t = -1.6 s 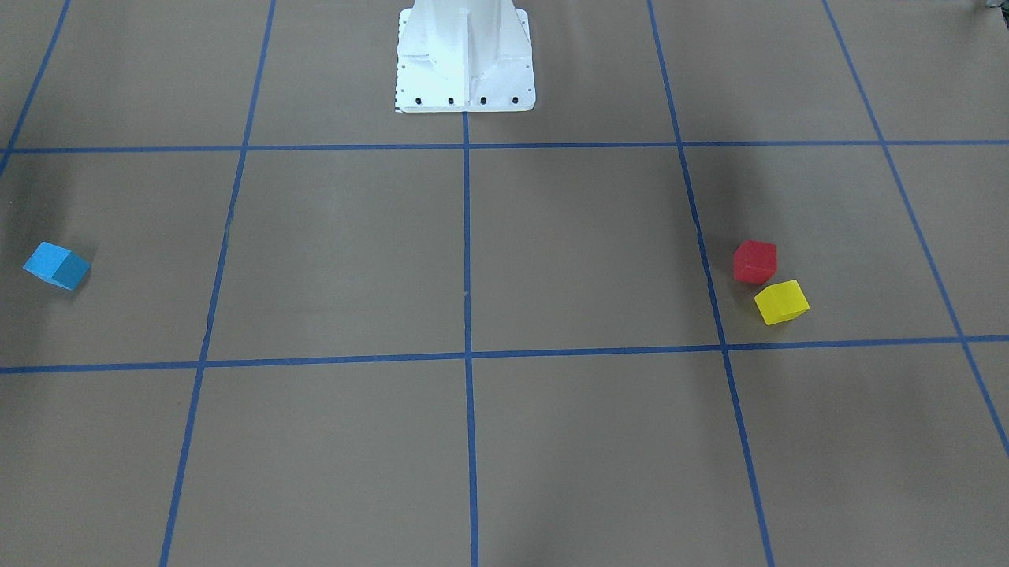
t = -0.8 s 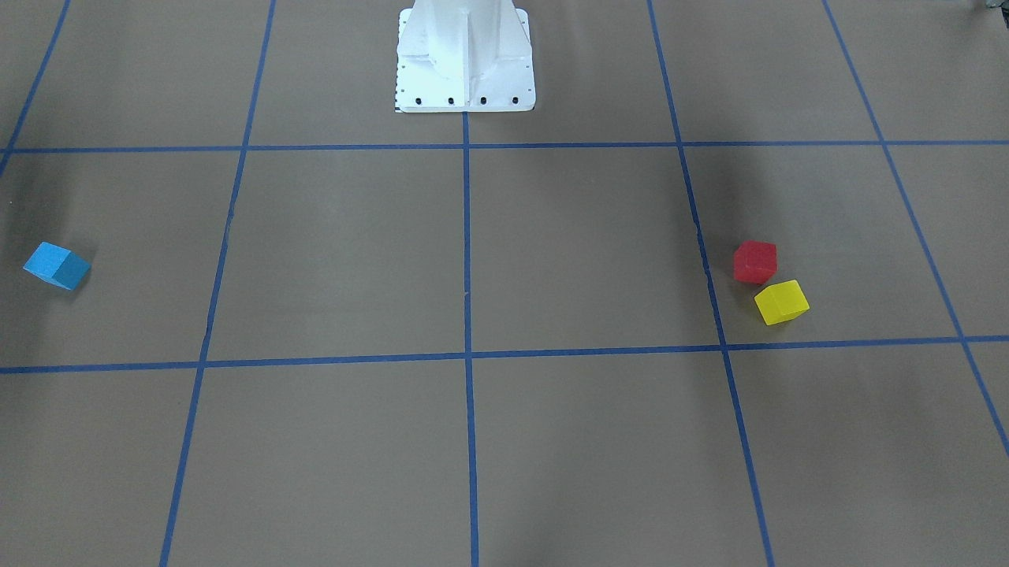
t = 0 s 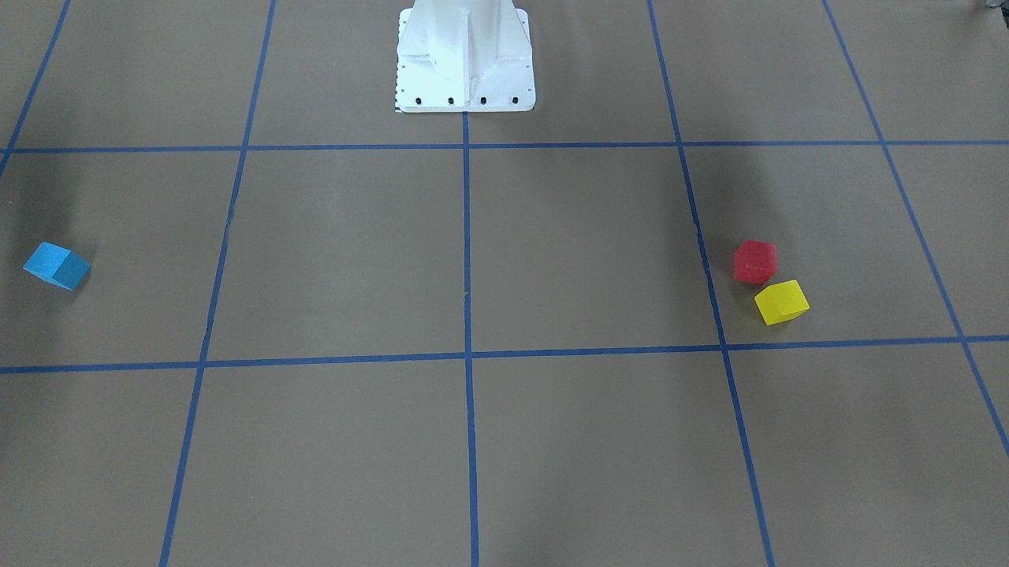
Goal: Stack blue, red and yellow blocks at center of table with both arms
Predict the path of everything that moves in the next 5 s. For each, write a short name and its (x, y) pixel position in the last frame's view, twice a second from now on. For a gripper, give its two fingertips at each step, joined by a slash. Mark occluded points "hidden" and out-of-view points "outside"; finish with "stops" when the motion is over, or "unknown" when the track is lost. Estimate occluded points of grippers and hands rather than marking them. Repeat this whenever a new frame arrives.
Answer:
blue block: (57, 266) (57, 266) (57, 266) (57, 266) (57, 266) (57, 266) (57, 266) (57, 266) (58, 267) (61, 269) (155, 261)
robot's right gripper: outside outside (30, 281)/outside (24, 271)/outside (39, 260)/outside (56, 248)/(5, 293) (48, 243)/outside (45, 246)/outside (52, 248)/(5, 292) (48, 260)/(22, 285) (25, 250)/outside

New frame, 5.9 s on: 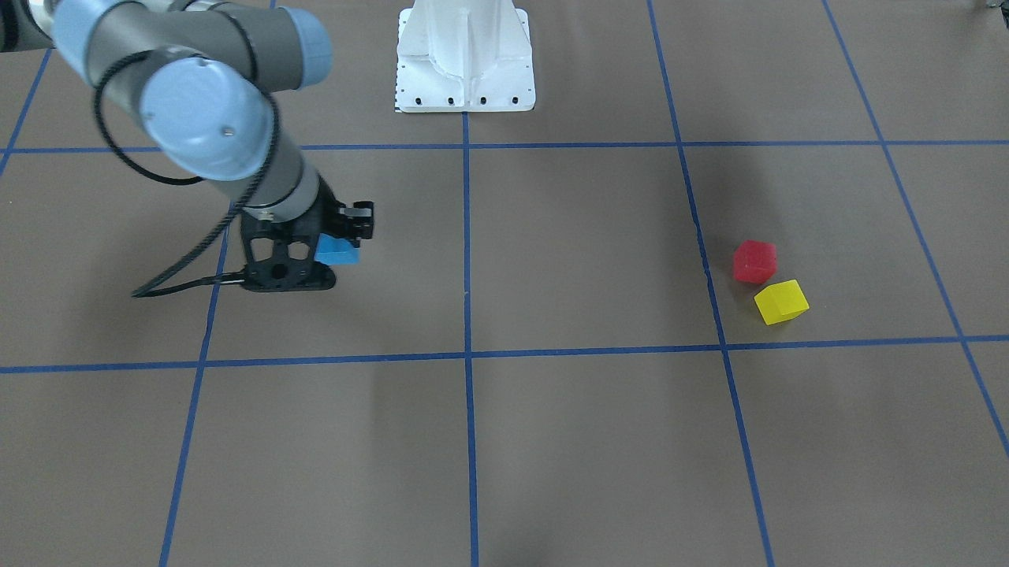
blue block: (336, 246) (401, 267) (458, 286) stops
robot's left gripper: outside outside outside outside outside outside (985, 232)/(921, 232) (844, 219)/(786, 222) (802, 216)/(749, 218) (793, 228)/(741, 230) (778, 238)/(726, 239)
robot's right gripper: (341, 244)/(302, 247) (444, 269)/(410, 268) (469, 288)/(436, 288) (472, 293)/(440, 294) (484, 294)/(438, 295) (491, 297)/(431, 299) (390, 319)/(320, 323) (220, 341)/(143, 353) (176, 345)/(97, 359) stops

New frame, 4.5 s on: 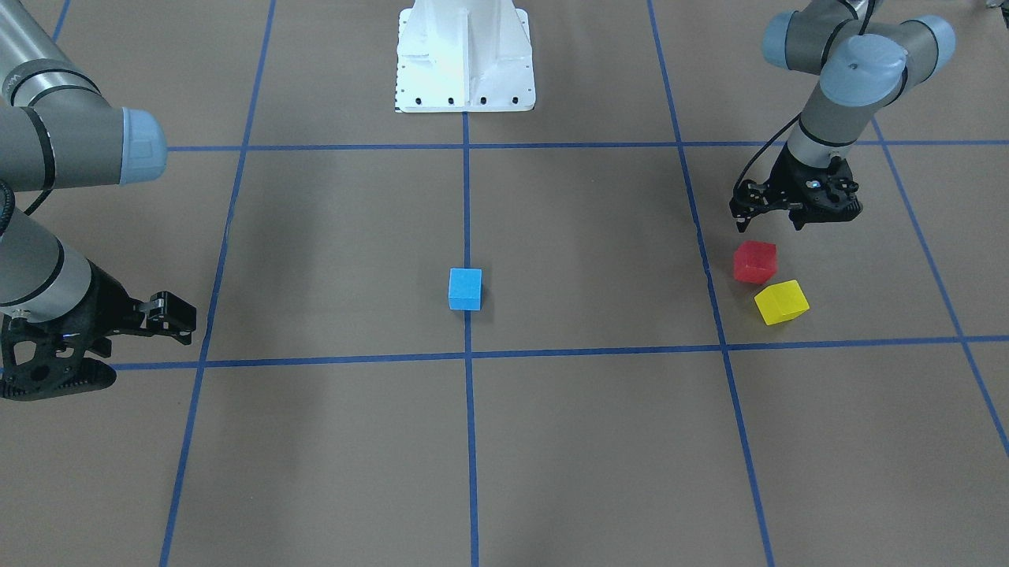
red block: (755, 261) (755, 261) (755, 261) (755, 261) (754, 261) (754, 262) (759, 262) (762, 250) (654, 257) (515, 268) (470, 271)
robot's left gripper: (792, 229)/(740, 231) (777, 238)/(725, 240) (772, 244)/(721, 245) (771, 252)/(720, 251) (765, 260)/(714, 258) (768, 264)/(722, 262) (771, 266)/(740, 265) (773, 248)/(740, 250) (684, 236)/(646, 242) (527, 272)/(490, 276) (488, 273)/(452, 275)
robot's right gripper: (172, 346)/(93, 360) (172, 347)/(92, 361) (172, 347)/(93, 360) (173, 347)/(94, 360) (173, 347)/(93, 360) (173, 347)/(94, 360) (174, 346)/(95, 359) (167, 348)/(87, 361) (99, 358)/(13, 372) outside outside

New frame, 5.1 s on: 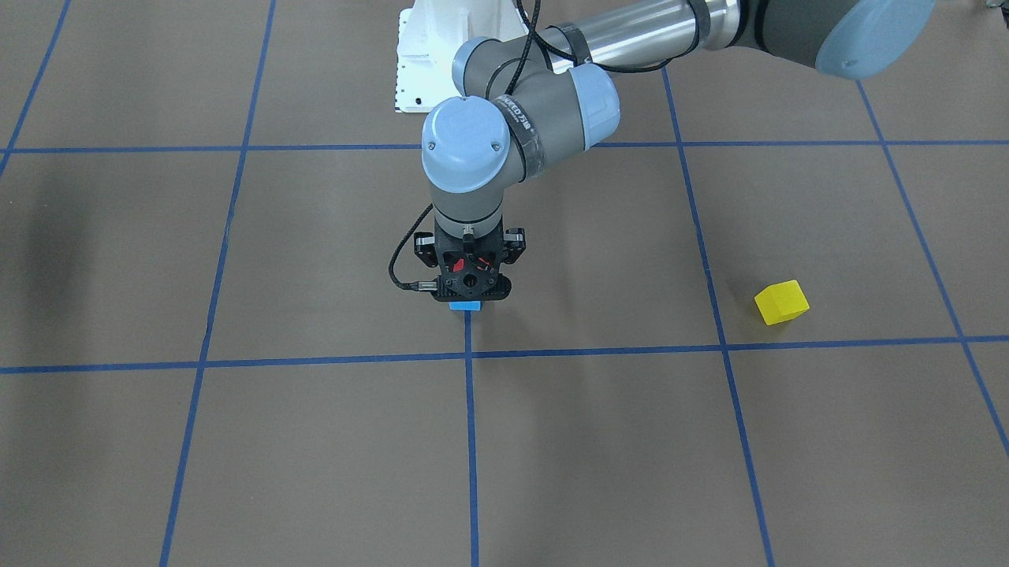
robot's left gripper: (486, 273)/(450, 274) (481, 277)/(446, 277) (479, 281)/(445, 281) (479, 281)/(444, 280) (479, 280)/(445, 280) (485, 281)/(441, 280) (492, 278)/(430, 276) (605, 254)/(536, 249) (860, 271)/(789, 266) (869, 316)/(812, 324) (827, 317)/(773, 325)

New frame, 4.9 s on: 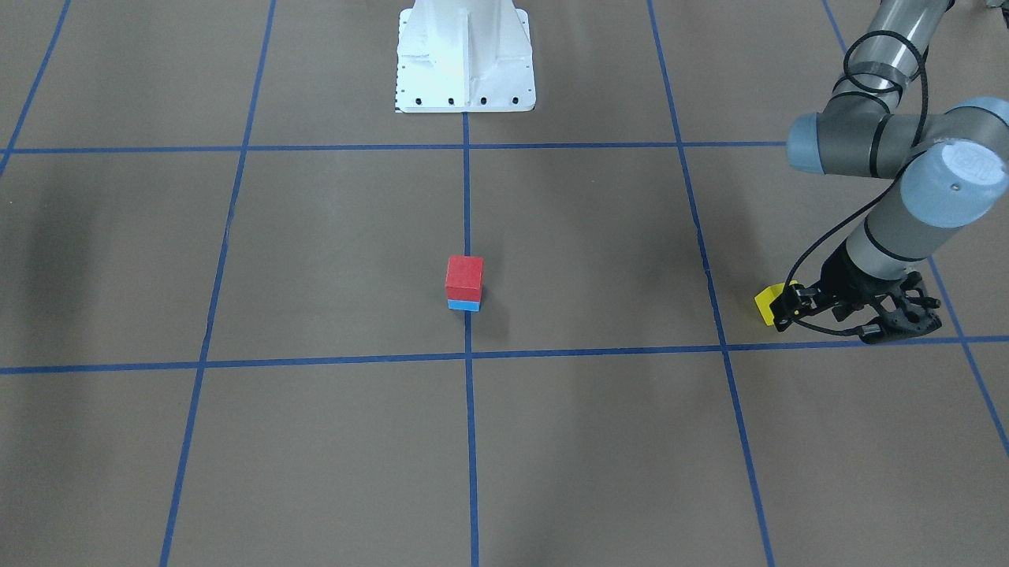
yellow block: (782, 302) (782, 302) (782, 302) (782, 302) (783, 300) (783, 297) (783, 286) (778, 220) (665, 207) (565, 216) (517, 233)
robot's left gripper: (828, 318)/(773, 326) (832, 312)/(777, 317) (827, 309)/(772, 315) (817, 305)/(763, 310) (813, 299)/(760, 305) (796, 302)/(766, 305) (807, 259)/(772, 260) (788, 197)/(746, 199) (651, 198)/(609, 200) (516, 223)/(476, 223) (491, 248)/(453, 247)

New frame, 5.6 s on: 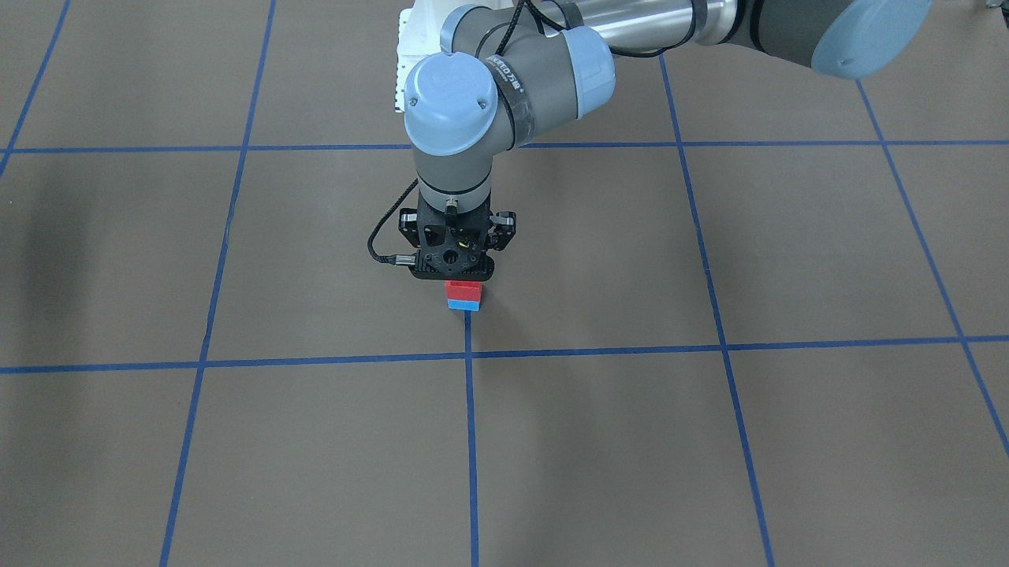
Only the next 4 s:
robot's left gripper: (475, 260)/(438, 258) (477, 261)/(441, 260) (478, 264)/(441, 262) (478, 266)/(442, 264) (482, 266)/(439, 265) (490, 262)/(425, 259) (587, 211)/(517, 203) (885, 230)/(810, 221) outside

